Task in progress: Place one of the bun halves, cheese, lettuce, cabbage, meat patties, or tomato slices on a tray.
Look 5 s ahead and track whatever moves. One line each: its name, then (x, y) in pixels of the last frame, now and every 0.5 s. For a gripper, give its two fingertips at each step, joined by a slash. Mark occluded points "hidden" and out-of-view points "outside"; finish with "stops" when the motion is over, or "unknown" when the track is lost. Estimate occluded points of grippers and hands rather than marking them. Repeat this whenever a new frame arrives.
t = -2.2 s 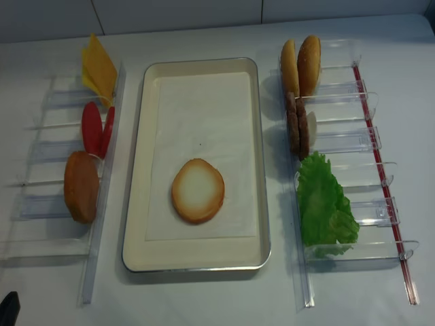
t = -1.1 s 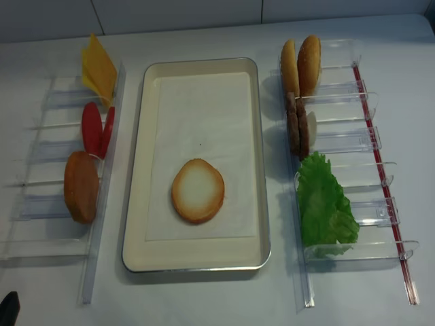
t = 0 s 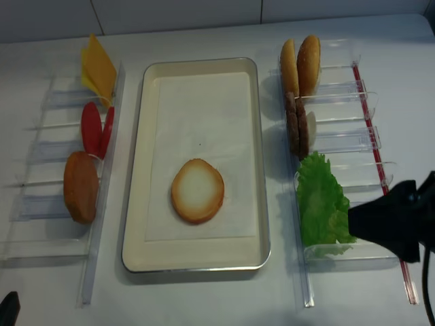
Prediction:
green lettuce leaf: (319, 200) (319, 200) (319, 200) (319, 200) (317, 200) (306, 198) (294, 178) (277, 160) (236, 167) (195, 175) (177, 181)
right gripper: (349, 217)/(351, 227) (331, 208)/(335, 217) (311, 203)/(319, 214) (304, 186)/(310, 209) (306, 194)/(319, 215) (305, 204)/(311, 214) (297, 186)/(301, 194) (274, 165)/(278, 173) (228, 170)/(236, 178) (183, 176)/(193, 183) (163, 180)/(174, 187)

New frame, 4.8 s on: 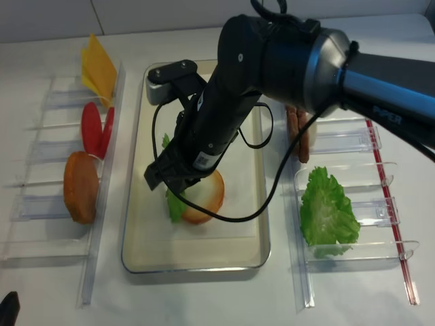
green lettuce leaf: (173, 179) (180, 182) (187, 185) (194, 187) stops
right gripper: (160, 179)/(171, 185) (166, 182)/(178, 189) (173, 184)/(185, 193) (180, 186)/(193, 197) (183, 169)/(201, 181) (193, 146)/(216, 150) (232, 83)/(254, 87) (289, 129)/(314, 137) (369, 161)/(379, 172) (414, 209)/(417, 222) outside

